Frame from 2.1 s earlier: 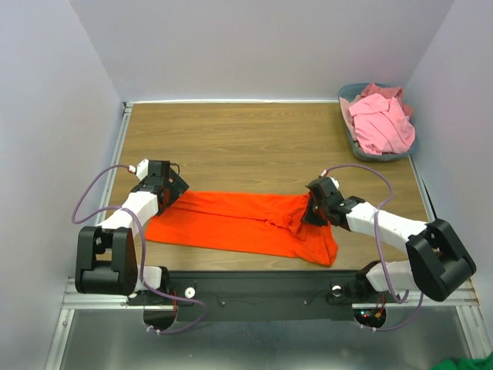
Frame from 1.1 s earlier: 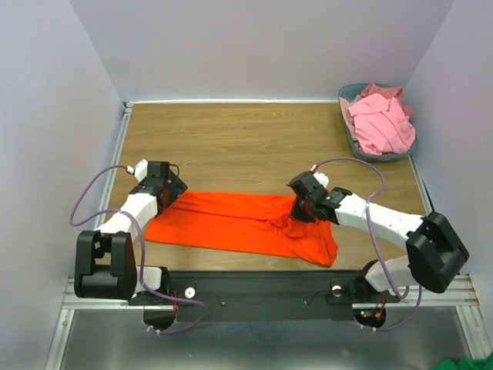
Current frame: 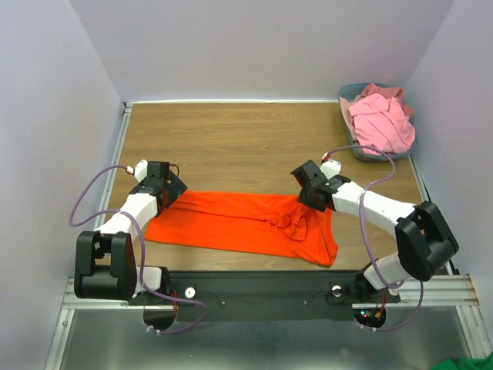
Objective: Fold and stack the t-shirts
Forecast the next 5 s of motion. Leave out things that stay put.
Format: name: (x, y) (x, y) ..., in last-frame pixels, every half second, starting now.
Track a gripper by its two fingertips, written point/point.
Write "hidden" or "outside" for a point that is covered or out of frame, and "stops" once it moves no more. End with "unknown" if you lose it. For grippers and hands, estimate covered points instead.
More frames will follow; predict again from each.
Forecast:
orange t-shirt: (246, 225) (248, 225) (251, 226) (251, 225) (251, 223) (255, 204) (263, 192) (263, 187) stops
robot's left gripper: (162, 206)/(181, 189) (160, 207)/(179, 189) (159, 208)/(178, 191) (165, 185)/(183, 167) (184, 201)/(203, 186) (203, 220)/(221, 205) (253, 241)/(273, 228) (237, 224)/(260, 212) (202, 243)/(224, 231) (214, 241)/(219, 238) (222, 239)/(222, 239)
robot's right gripper: (306, 199)/(316, 203) (328, 209)/(328, 209) (324, 222)/(341, 230) (312, 186)/(335, 199) (305, 208)/(329, 217) (275, 148)/(297, 152) (251, 125)/(270, 120) (266, 117)/(289, 115) (256, 245)/(280, 237) (253, 271)/(277, 261) (267, 261)/(268, 260)

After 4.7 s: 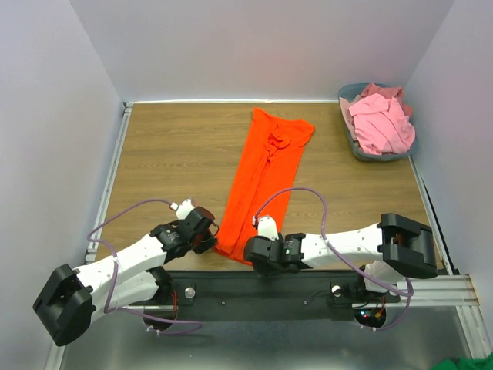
orange t-shirt: (263, 187) (266, 182) (267, 175) (269, 166) (270, 160) (270, 160) (270, 160) (270, 160) (270, 160) (271, 160) (269, 166)
robot's left gripper: (217, 240)/(217, 240) (224, 235)/(224, 235) (238, 188)/(238, 188) (243, 156)/(243, 156) (245, 149)/(245, 149) (223, 160)/(246, 152) (205, 202)/(227, 191) (207, 202)/(228, 191) (227, 193)/(238, 188) (238, 192)/(238, 192) (233, 211)/(233, 211)
robot's right gripper: (258, 267)/(274, 261) (268, 256)/(268, 256) (282, 207)/(282, 207) (289, 179)/(289, 179) (291, 171)/(291, 171) (280, 169)/(304, 172) (269, 171)/(293, 169) (280, 152)/(305, 153) (281, 205)/(303, 210) (277, 203)/(289, 207) (284, 219)/(284, 219)

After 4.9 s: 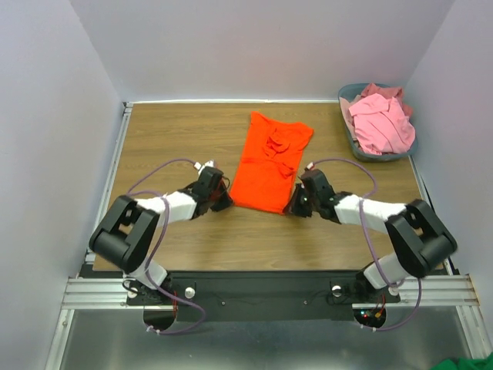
orange t-shirt: (270, 163) (268, 177) (268, 177) (269, 167) (268, 164) (268, 163) (268, 163) (261, 159) (202, 139) (173, 128) (168, 126)
robot's left gripper: (234, 201)/(234, 201) (236, 225)/(236, 225) (239, 173)/(239, 173) (245, 136)/(245, 136) (248, 133)/(248, 133) (233, 143)/(255, 137) (238, 161)/(251, 158) (240, 154)/(241, 154) (171, 125)/(172, 125) (151, 118)/(152, 118) (126, 110)/(149, 112)
robot's right gripper: (283, 212)/(283, 212) (289, 231)/(289, 231) (292, 186)/(292, 186) (303, 153)/(303, 153) (301, 147)/(301, 147) (294, 143)/(314, 152) (309, 185)/(329, 193) (312, 191)/(332, 201) (314, 191)/(334, 201) (315, 193)/(335, 203) (316, 194)/(337, 204)

